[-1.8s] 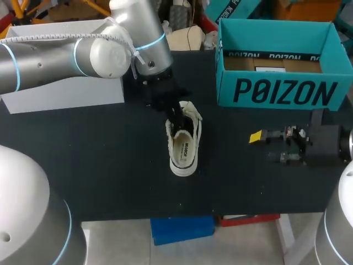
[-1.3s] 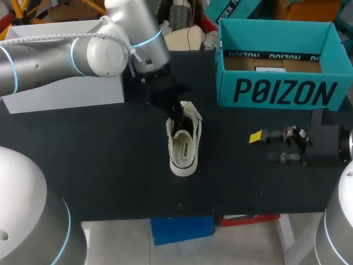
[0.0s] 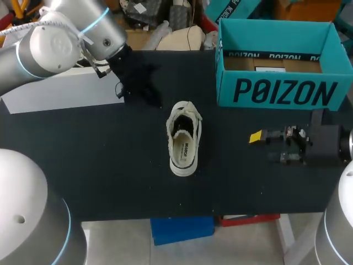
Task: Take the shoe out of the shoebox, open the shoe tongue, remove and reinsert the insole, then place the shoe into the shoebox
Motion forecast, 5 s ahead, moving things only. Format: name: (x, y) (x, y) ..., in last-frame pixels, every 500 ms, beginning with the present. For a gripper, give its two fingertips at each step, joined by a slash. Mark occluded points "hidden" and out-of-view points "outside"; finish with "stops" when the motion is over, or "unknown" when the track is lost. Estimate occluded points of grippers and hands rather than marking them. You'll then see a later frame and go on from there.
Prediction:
robot's left gripper: (163, 108)/(163, 108) (146, 111)/(141, 118) (146, 104)/(138, 128) (125, 99)/(118, 122) (121, 98)/(115, 122) stops
robot's right gripper: (251, 140)/(265, 156) (251, 140)/(265, 156) (251, 140)/(265, 156) (251, 140)/(265, 156) (251, 140)/(265, 156) (251, 140)/(265, 156) (250, 141)/(265, 156) (228, 129)/(251, 141) (217, 105)/(242, 115) (200, 111)/(227, 117) (190, 120)/(218, 124)

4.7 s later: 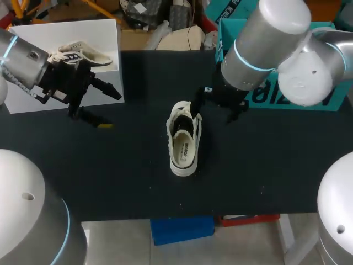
black and white canvas shoe: (184, 139) (184, 139) (184, 139) (184, 139) (184, 139) (184, 139) (184, 139) (182, 140) (185, 136) (191, 123) (198, 108)
robot's right gripper: (195, 116)/(222, 121) (189, 120)/(217, 123) (188, 124)/(216, 124) (182, 129)/(207, 128) (193, 131)/(204, 131) (193, 134)/(204, 134) (194, 137)/(204, 137) (196, 138)/(197, 138) (196, 136)/(196, 136) (205, 111)/(205, 111) (208, 96)/(208, 96)

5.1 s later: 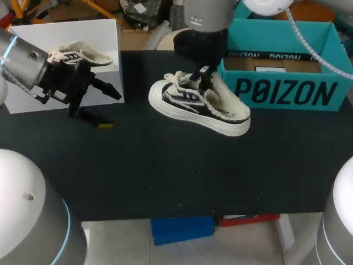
black and white canvas shoe: (199, 105) (235, 85) (261, 63) (270, 58) (276, 57) (282, 56) (282, 65) (280, 75) (279, 79) stops
robot's right gripper: (207, 96)/(208, 96) (232, 83)/(232, 83) (258, 54)/(258, 54) (276, 42)/(276, 42) (286, 37)/(286, 36) (285, 47)/(285, 47) (280, 59)/(280, 59) (277, 72)/(277, 72) (276, 77)/(276, 76) (279, 71)/(280, 67) (280, 60)/(281, 54)

